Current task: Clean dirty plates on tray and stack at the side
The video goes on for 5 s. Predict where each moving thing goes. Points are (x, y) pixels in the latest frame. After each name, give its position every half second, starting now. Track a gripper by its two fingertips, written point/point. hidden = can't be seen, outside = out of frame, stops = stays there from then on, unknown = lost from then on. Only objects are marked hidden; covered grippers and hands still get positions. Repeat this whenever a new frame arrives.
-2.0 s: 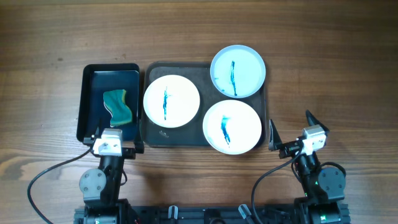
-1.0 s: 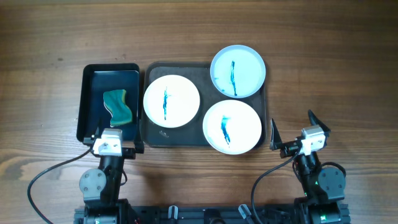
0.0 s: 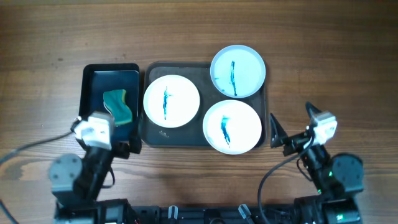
green sponge: (118, 108) (118, 108) (118, 108) (118, 108) (118, 108) (118, 108) (118, 108) (118, 109) (120, 112) (121, 113) (124, 102)
robot's left gripper: (100, 106)/(138, 114) (103, 83)/(138, 85) (119, 82)/(148, 80) (88, 98)/(120, 83) (89, 101)/(118, 87) (83, 101)/(113, 85) (90, 105)/(116, 90) (107, 106)/(124, 96) (114, 110)/(126, 103) (120, 110)/(120, 110) (116, 104)/(116, 104)
robot's right gripper: (272, 114)/(305, 103) (260, 88)/(290, 82) (245, 82)/(268, 85) (203, 96)/(221, 94) (195, 100)/(203, 100) (195, 102)/(200, 102) stops

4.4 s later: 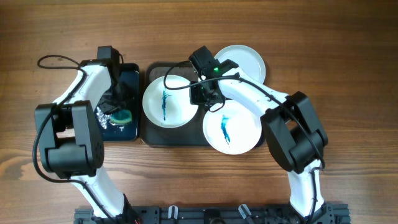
green sponge: (121, 115) (124, 104) (132, 98) (159, 108) (167, 112) (171, 110) (174, 108) (170, 109) (176, 99) (182, 105) (177, 105)
robot's left gripper: (119, 110)/(120, 109) (117, 112)/(118, 112) (135, 87)/(135, 87) (157, 100)/(157, 100) (170, 106)/(170, 106) (173, 107)/(173, 107) (161, 106)/(161, 105) (171, 101)/(171, 101) (175, 90)/(175, 90) (177, 102)/(177, 102) (180, 95)/(180, 95)

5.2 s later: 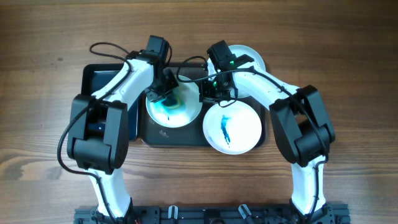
green sponge: (172, 101) (174, 107) (169, 113) (171, 112) (164, 114) (164, 108) (175, 110) (169, 112) (155, 100) (150, 89) (146, 85)
white plate: (174, 101) (174, 102) (174, 102) (175, 101) (175, 102) (174, 102) (174, 102) (175, 102) (174, 102) (181, 96) (193, 86)
robot's left gripper: (168, 96)/(168, 96) (182, 99)/(182, 99) (158, 113)/(158, 113) (182, 97)/(182, 97) (170, 109)/(170, 109) (180, 95)/(180, 95) (170, 109)/(170, 109) (175, 96)/(175, 96) (152, 100)/(152, 100) (144, 77)/(144, 77) (142, 76)/(142, 76)
robot's right gripper: (201, 100)/(201, 100) (201, 100)/(201, 100) (200, 101)/(201, 101) (202, 100)/(202, 100) (201, 101)/(202, 101) (201, 101)/(202, 101) (201, 101)/(201, 101) (201, 101)/(201, 101) (200, 102)/(201, 102) (212, 100)/(212, 100) (228, 85)/(228, 85)

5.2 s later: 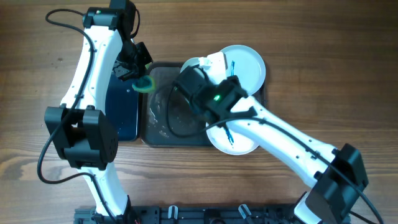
green sponge: (144, 83) (144, 83) (144, 83) (144, 83) (144, 83) (144, 83) (144, 83) (151, 86) (164, 95) (169, 103) (171, 106)
white plate: (198, 82) (200, 73) (190, 78) (184, 89) (174, 108) (174, 108) (174, 108) (176, 102) (178, 94) stops
robot's left gripper: (142, 76)/(142, 76) (142, 76)/(142, 76) (142, 76)/(142, 76) (142, 76)/(142, 76) (142, 76)/(143, 76) (142, 76)/(142, 76) (142, 75)/(143, 75) (143, 76)/(144, 75) (164, 89)/(164, 89) (172, 102)/(172, 101) (187, 101)/(187, 101)
robot's right gripper: (229, 83)/(229, 83) (222, 76)/(222, 76) (216, 81)/(216, 81) (207, 91)/(207, 91) (192, 106)/(205, 104) (194, 94)/(204, 88) (194, 96)/(198, 93) (201, 98)/(201, 98) (205, 96)/(206, 96) stops

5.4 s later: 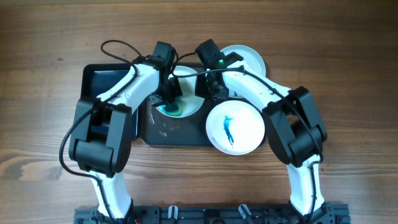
green sponge: (172, 109) (174, 106) (177, 102) (170, 97) (152, 88) (137, 81) (137, 81) (138, 80) (144, 80) (155, 79) (161, 79)
white plate: (178, 91) (178, 92) (178, 92) (180, 94) (183, 99) (188, 101) (197, 93) (194, 97) (230, 89) (305, 71) (304, 93)
robot's left gripper: (171, 100)/(171, 100) (158, 105)/(158, 105) (174, 94)/(174, 94) (167, 84)/(167, 84) (140, 72)/(140, 72) (136, 72)/(136, 72) (136, 72)/(136, 72) (136, 71)/(136, 71) (143, 72)/(143, 72) (154, 70)/(154, 70) (160, 70)/(160, 70)
robot's right gripper: (205, 95)/(205, 95) (203, 96)/(203, 96) (205, 95)/(205, 95) (205, 95)/(205, 95) (207, 101)/(207, 101) (215, 96)/(216, 95) (215, 90)/(215, 90) (215, 92)/(215, 92) (246, 80)/(247, 80) (338, 90)/(338, 90) (324, 113)/(325, 114)

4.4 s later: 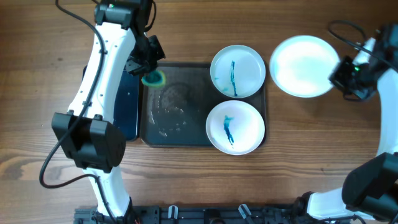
green sponge: (154, 78) (160, 80) (162, 77) (164, 79) (166, 79) stops
white plate: (305, 66) (305, 92) (300, 99) stops
white plate: (235, 128) (235, 128) (235, 128) (235, 128) (235, 128) (226, 129) (204, 128) (180, 111) (180, 110) (180, 110) (175, 110)
robot's left gripper: (152, 70)/(153, 70) (159, 70)/(159, 70) (160, 68)/(160, 68) (164, 70)/(165, 70) (165, 70)/(165, 70) (165, 70)/(165, 70) (165, 70)/(165, 70) (165, 70)/(165, 70) (165, 71)/(165, 70) (165, 70)/(165, 70) (165, 75)/(165, 75)
robot's right gripper: (333, 84)/(334, 84) (327, 110)/(327, 110) (314, 112)/(317, 116) (268, 118)/(273, 120) (261, 134)/(266, 134) (259, 133)/(259, 133) (229, 122)/(229, 122) (210, 113)/(210, 113) (201, 107)/(212, 109) (201, 108)/(208, 109) (203, 108)/(204, 108)

